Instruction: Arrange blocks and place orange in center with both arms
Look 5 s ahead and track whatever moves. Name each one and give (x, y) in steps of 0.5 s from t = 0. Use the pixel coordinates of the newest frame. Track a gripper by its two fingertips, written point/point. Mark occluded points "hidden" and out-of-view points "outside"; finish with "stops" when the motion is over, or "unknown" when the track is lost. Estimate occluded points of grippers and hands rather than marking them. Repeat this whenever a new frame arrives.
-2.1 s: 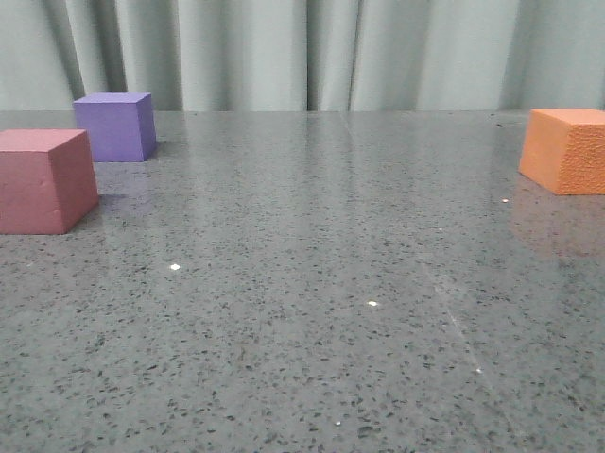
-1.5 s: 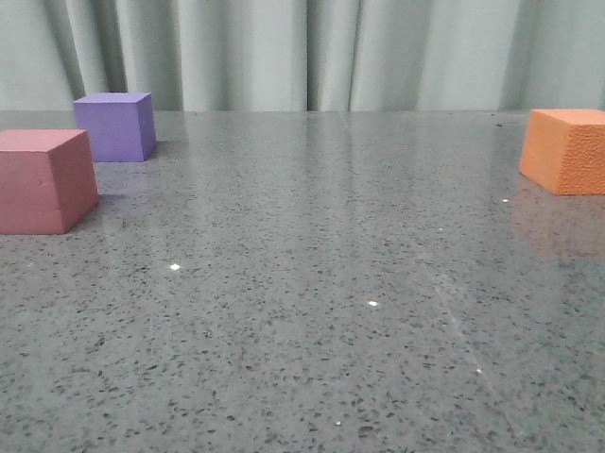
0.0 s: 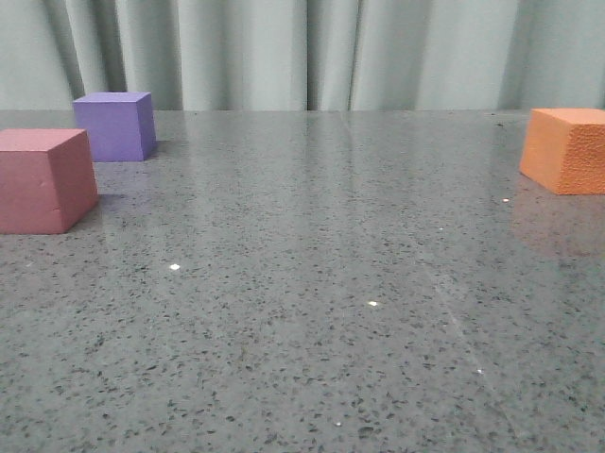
orange foam block: (577, 150) (577, 150) (577, 150) (577, 150) (575, 150) (574, 151) (554, 132) (431, 81) (307, 112) (269, 146) (264, 150)
robot's right gripper: outside outside outside (555, 75)/outside (546, 104)/outside (533, 145)/(602, 145) (536, 145)/(590, 145) (391, 59)/(443, 69) (262, 112)/(314, 124) (243, 141)/(297, 151) (221, 79)/(292, 96)

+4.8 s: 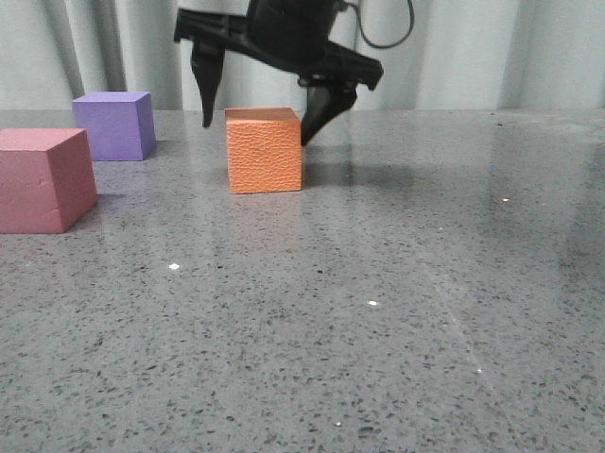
robot's right gripper: (226, 117)/(296, 133) outside outside outside outside outside outside outside stops

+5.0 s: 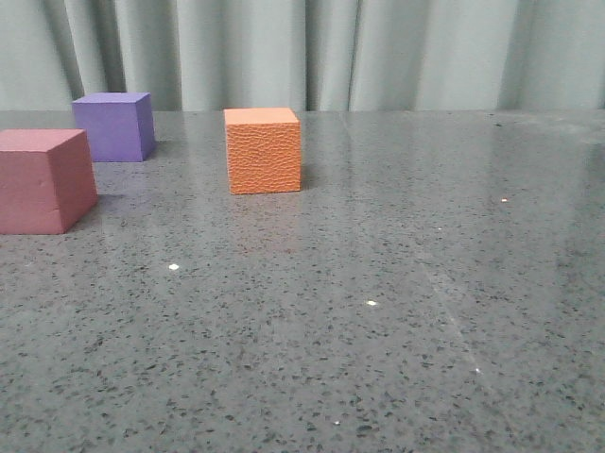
orange foam block: (264, 150) (264, 150) (264, 150) (264, 150) (264, 150) (264, 150) (264, 150) (264, 150) (245, 127) (215, 88) (161, 43)
robot's left gripper: outside outside outside outside outside (200, 1)/outside (231, 29)/(308, 16) (216, 84)/(292, 74) (220, 126)/(292, 118) (242, 133)/(283, 129) (148, 7)/(192, 9)

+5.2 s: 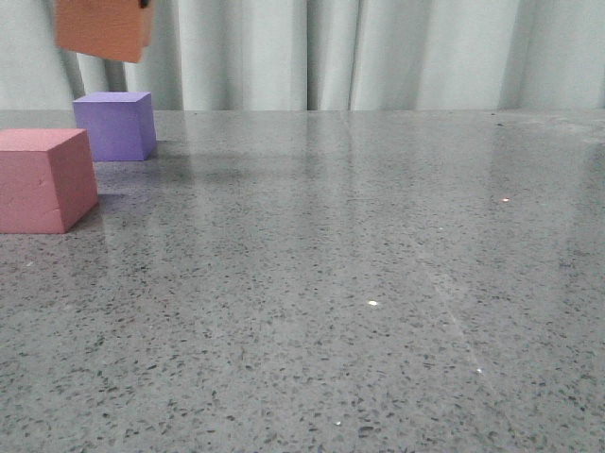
orange foam block: (104, 15) (60, 67) (67, 108) (77, 118) (76, 139) (77, 143) stops
robot's left gripper: outside (59, 46)/(102, 52) (61, 87)/(101, 90) (71, 92)/(109, 94) (66, 126)/(104, 126) (66, 124)/(110, 125) (59, 122)/(119, 125) (50, 107)/(112, 111) outside outside outside

